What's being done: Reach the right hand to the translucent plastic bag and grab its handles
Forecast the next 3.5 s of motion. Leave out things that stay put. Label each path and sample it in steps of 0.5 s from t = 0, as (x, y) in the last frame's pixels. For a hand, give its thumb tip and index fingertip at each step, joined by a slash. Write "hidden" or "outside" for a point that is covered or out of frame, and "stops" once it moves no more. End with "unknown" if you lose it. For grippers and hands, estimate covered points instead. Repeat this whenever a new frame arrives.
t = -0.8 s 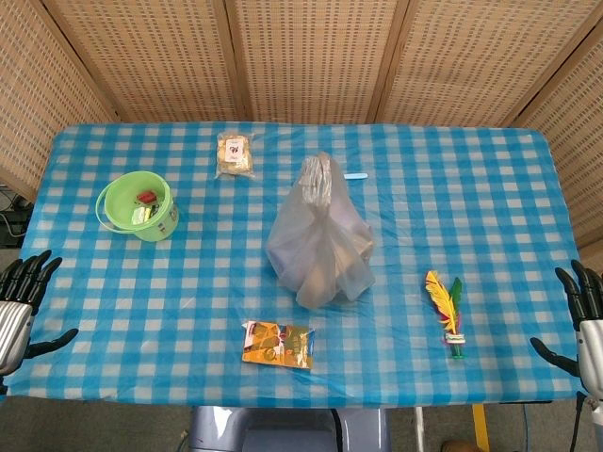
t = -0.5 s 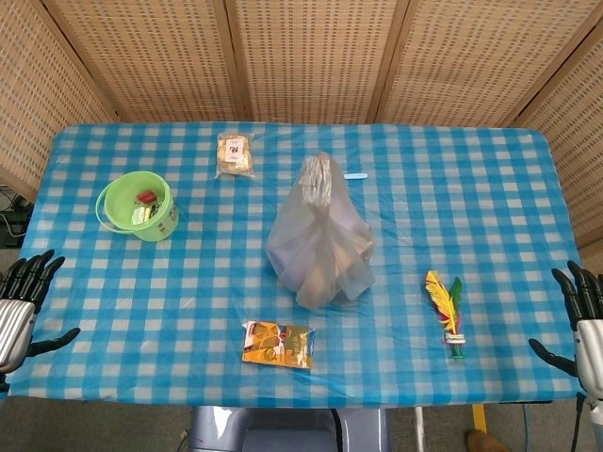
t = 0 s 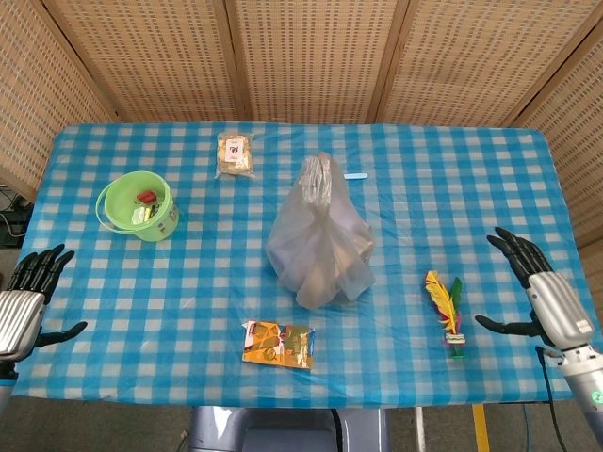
translucent plastic bag: (320, 237) (320, 237) (320, 237) (314, 234) (313, 237) (313, 236) (298, 224) (273, 210)
left hand: (87, 324)/(74, 252) (83, 315)/(68, 244) (78, 308)/(60, 237) (70, 301)/(47, 231) stops
right hand: (476, 318)/(488, 237) (380, 290)/(362, 200) (317, 267)/(297, 190) (263, 238)/(253, 187) (255, 234)/(268, 204) (256, 210)/(278, 208) (263, 161)/(282, 181) (263, 132)/(283, 156)

